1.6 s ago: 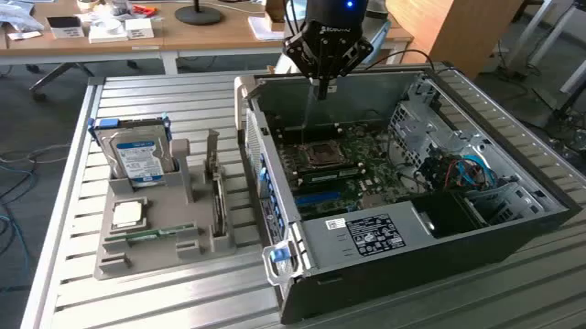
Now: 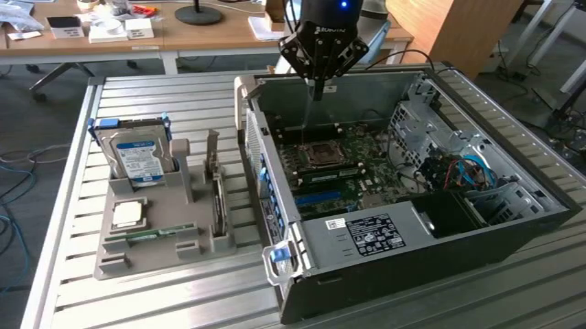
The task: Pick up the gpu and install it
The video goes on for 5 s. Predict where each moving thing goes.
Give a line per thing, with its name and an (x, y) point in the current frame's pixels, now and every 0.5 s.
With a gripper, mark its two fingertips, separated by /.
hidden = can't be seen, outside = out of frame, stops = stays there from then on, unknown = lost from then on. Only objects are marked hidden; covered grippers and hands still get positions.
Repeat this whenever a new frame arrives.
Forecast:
gripper: (314, 97)/(314, 97) (311, 98)/(311, 98) (308, 98)/(308, 98) (305, 98)/(305, 98) (301, 99)/(301, 99) (297, 99)/(297, 99) (294, 100)/(293, 100) (290, 100)/(290, 100) (287, 100)/(287, 100) (284, 101)/(284, 101) (281, 101)/(280, 101)

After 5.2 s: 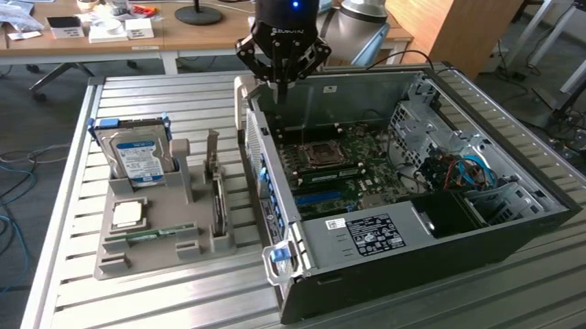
gripper: (279, 101)/(279, 101) (276, 101)/(275, 101) (272, 102)/(272, 102) (268, 102)/(268, 102) (264, 103)/(263, 103) (259, 103)/(259, 103) (255, 104)/(254, 104) (250, 104)/(250, 104) (246, 104)/(246, 104) (242, 105)/(241, 105) (237, 105)/(236, 105)

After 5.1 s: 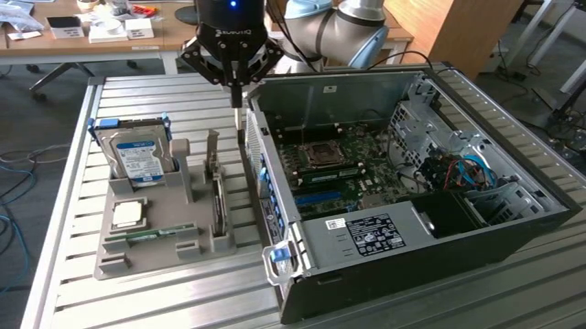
gripper: (236, 105)/(236, 105) (231, 106)/(231, 106) (227, 106)/(226, 106) (222, 107)/(221, 107) (218, 107)/(217, 107) (214, 108)/(213, 108) (211, 108)/(210, 108) stops

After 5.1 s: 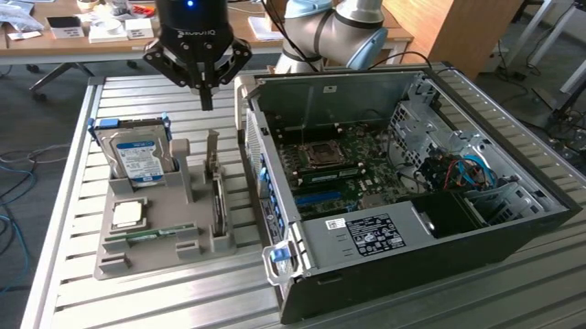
gripper: (207, 108)/(207, 108) (206, 108)/(206, 108) (203, 109)/(203, 109) (201, 109)/(201, 109) (201, 109)/(200, 109) (200, 109)/(199, 109) (197, 109)/(197, 109) stops

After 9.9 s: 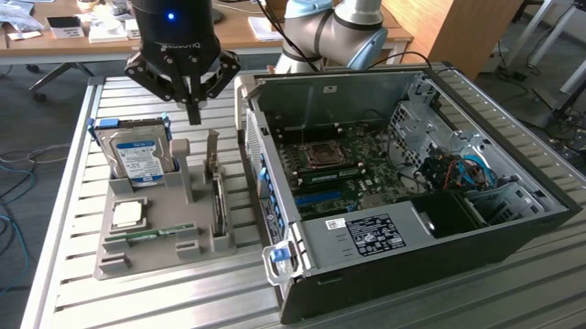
gripper: (196, 123)/(195, 123) (196, 123)/(195, 123) (196, 124)/(195, 124) (196, 125)/(195, 125) (196, 127)/(196, 127) (196, 128)/(196, 128) (196, 129)/(196, 129) (196, 129)/(196, 129) (196, 129)/(196, 129) (200, 129)/(192, 129) (207, 128)/(185, 129)

